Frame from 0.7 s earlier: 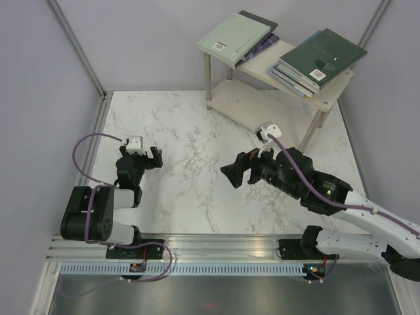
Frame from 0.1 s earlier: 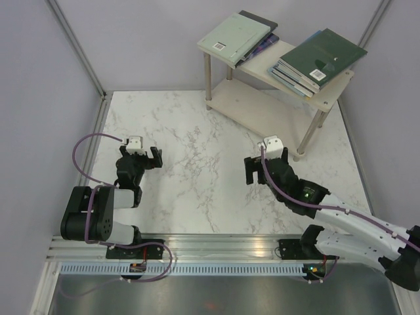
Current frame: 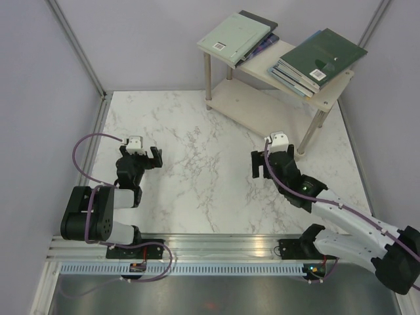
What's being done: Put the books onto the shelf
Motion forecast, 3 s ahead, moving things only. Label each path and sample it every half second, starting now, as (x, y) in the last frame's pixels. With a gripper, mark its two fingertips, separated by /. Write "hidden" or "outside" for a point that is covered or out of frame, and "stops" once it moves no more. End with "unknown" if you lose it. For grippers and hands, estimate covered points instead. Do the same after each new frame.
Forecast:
robot's right gripper: (254, 163)/(277, 158) (283, 163)/(305, 163) (287, 155)/(308, 157) (285, 148)/(306, 150) stops

